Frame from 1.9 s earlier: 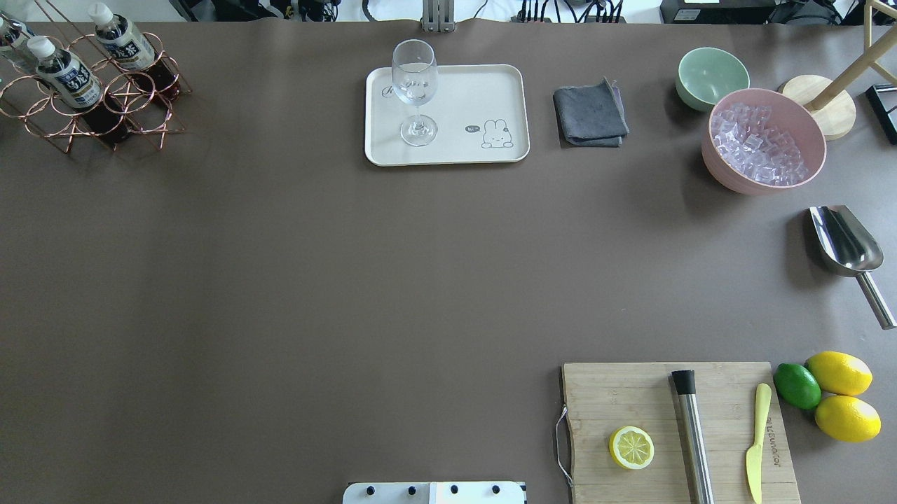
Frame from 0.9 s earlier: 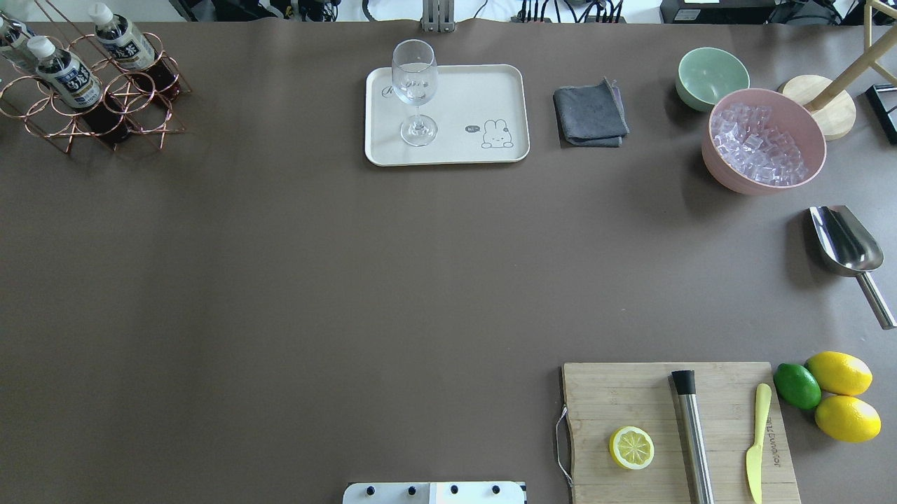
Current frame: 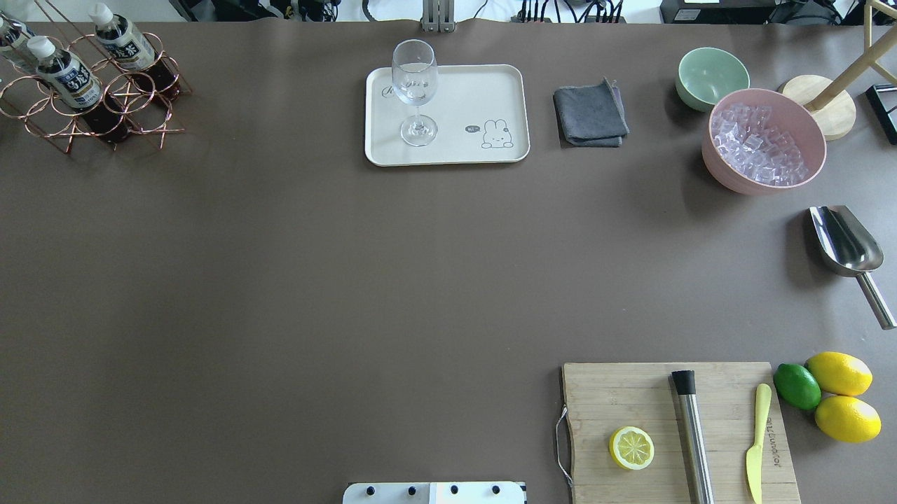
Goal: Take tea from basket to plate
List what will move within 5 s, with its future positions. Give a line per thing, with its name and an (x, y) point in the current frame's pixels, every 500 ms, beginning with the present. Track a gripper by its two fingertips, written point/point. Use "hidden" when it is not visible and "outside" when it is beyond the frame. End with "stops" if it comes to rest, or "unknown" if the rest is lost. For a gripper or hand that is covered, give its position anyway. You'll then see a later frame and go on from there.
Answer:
robot's right gripper: outside outside outside outside outside outside outside outside outside (843, 146)/(874, 120) (754, 120)/(775, 86)

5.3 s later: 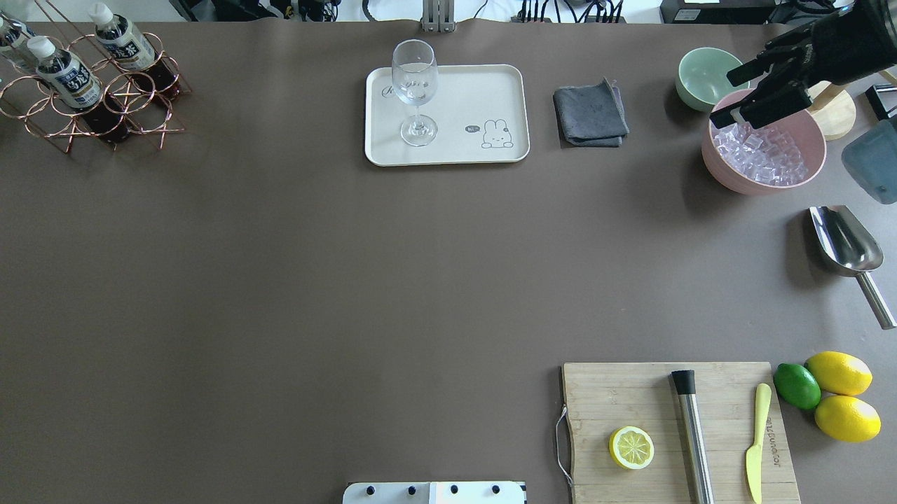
copper wire basket: (92, 90) (90, 90) (85, 91) (96, 143) (168, 161) (203, 202) (246, 244) (321, 250) (347, 285) (379, 289) (423, 279)
tea bottle with white cap: (136, 56) (133, 56) (131, 53) (157, 101) (222, 109) (261, 150) (310, 196) (379, 202) (411, 246) (439, 249) (478, 233)
tea bottle with white cap: (80, 91) (77, 91) (67, 94) (79, 146) (158, 172) (202, 216) (246, 259) (318, 270) (348, 306) (382, 310) (423, 300)
tea bottle with white cap: (29, 59) (27, 59) (22, 57) (34, 96) (93, 121) (125, 166) (175, 207) (255, 215) (285, 248) (315, 252) (359, 243)
robot's left gripper: outside outside outside outside (61, 78)/(63, 59) (102, 115)/(103, 97) (184, 162)/(185, 143) (254, 188)/(256, 169) (318, 229)/(321, 210) (361, 229)/(362, 210) (388, 246)/(389, 227)
robot's right gripper: (714, 120)/(730, 81) (652, 126)/(665, 83) (627, 122)/(639, 77) (623, 124)/(635, 78) (620, 129)/(632, 83) (618, 131)/(630, 86) (618, 132)/(630, 87) (619, 132)/(630, 87) stops

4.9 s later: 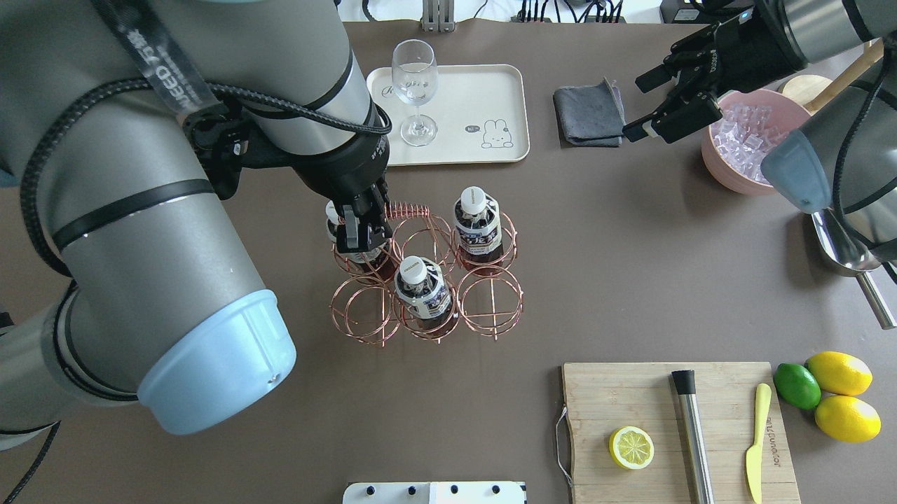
copper wire basket: (425, 276) (418, 290) (411, 304) (413, 300) (410, 297) (406, 300) stops
tea bottle with white cap: (479, 230) (475, 248) (470, 266) (472, 262) (468, 258) (460, 260) stops
tea bottle with white cap: (425, 297) (418, 311) (412, 325) (413, 320) (411, 318) (407, 322) stops
tea bottle with white cap: (360, 241) (354, 251) (347, 262) (350, 258) (347, 257) (340, 262) stops
robot's left gripper: (383, 239)/(384, 221) (406, 260)/(407, 242) (409, 260)/(410, 242) (403, 250)/(404, 232) (403, 251)/(404, 234) (403, 250)/(404, 232) (398, 251)/(399, 234) (394, 254)/(395, 236) stops
robot's right gripper: (625, 134)/(637, 89) (626, 133)/(639, 87) (626, 131)/(639, 85) (616, 148)/(629, 100) (517, 192)/(532, 141) (466, 234)/(482, 180) (462, 246)/(477, 194) (458, 247)/(476, 198) (448, 257)/(466, 211) (448, 250)/(460, 219) (450, 241)/(457, 223)

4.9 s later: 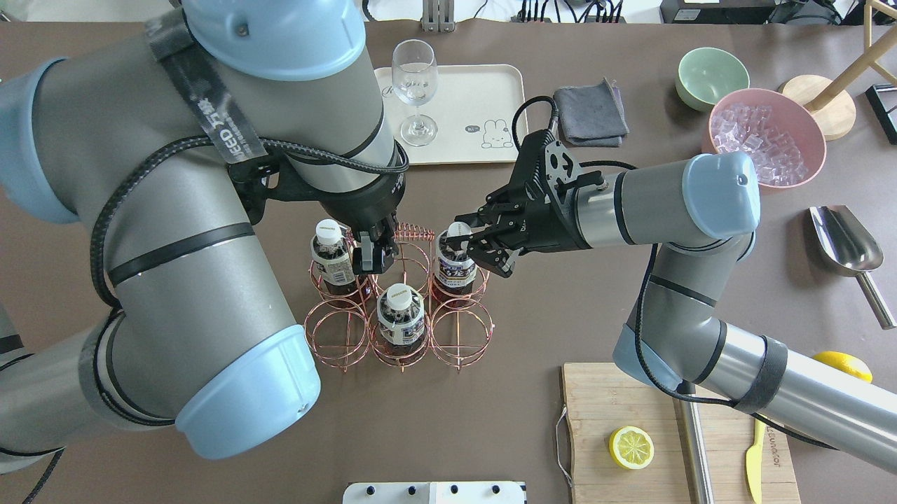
copper wire basket: (401, 298) (407, 294) (413, 293) (418, 290) (421, 284) (409, 271) (388, 255) (355, 231) (321, 207) (264, 175) (185, 136)
tea bottle with white cap: (454, 260) (462, 252) (470, 238) (492, 198) (517, 142) (531, 88) (528, 50) (511, 64) (493, 79) (485, 85) (485, 84)
tea bottle with white cap: (401, 319) (407, 315) (413, 314) (418, 312) (421, 306) (408, 293) (388, 276) (353, 251) (318, 226) (256, 191) (170, 146)
tea bottle with white cap: (335, 259) (341, 256) (344, 257) (349, 256) (351, 250) (338, 239) (318, 223) (288, 196) (258, 169) hidden hidden
robot's left gripper: (390, 256)/(391, 239) (388, 254)/(389, 236) (387, 255)/(388, 237) (386, 254)/(387, 236) (383, 244)/(384, 226) (370, 225)/(370, 206) (343, 202)/(343, 184) (319, 182)/(319, 163) (280, 145)/(283, 127) (173, 95)/(176, 77) (34, 46)/(40, 29)
robot's right gripper: (450, 242)/(457, 224) (452, 234)/(459, 216) (458, 214)/(466, 195) (481, 165)/(490, 146) (514, 81)/(524, 63) (533, 35)/(545, 17) outside (509, 19)/(521, 4) (480, 46)/(492, 32) (482, 53)/(494, 40) (479, 54)/(497, 35)

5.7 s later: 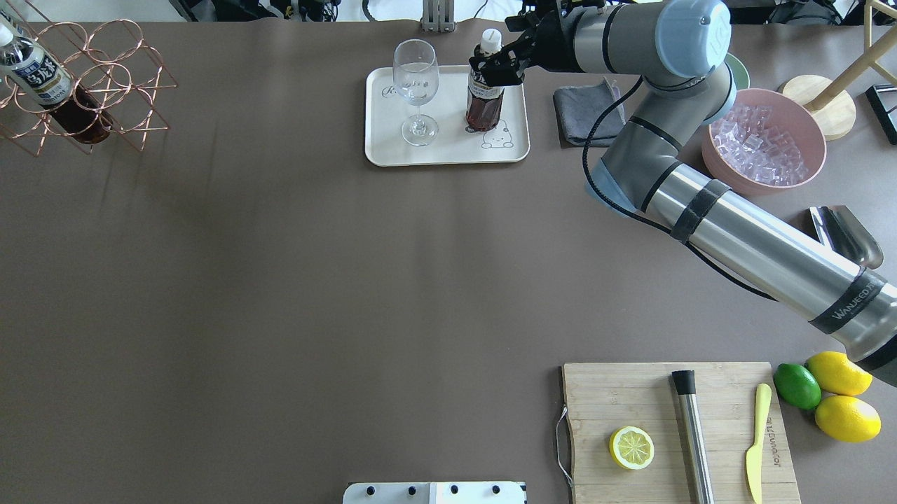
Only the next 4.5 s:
copper wire basket: (77, 81) (60, 68) (49, 80) (47, 88) (46, 95) stops
tea bottle with white cap: (52, 84) (40, 71) (26, 82) (22, 94) (21, 105) stops
robot's right gripper: (474, 63)/(507, 26) (500, 58)/(528, 21) (591, 101)/(613, 65) (688, 117)/(714, 95) (803, 208)/(831, 193) outside outside outside outside outside

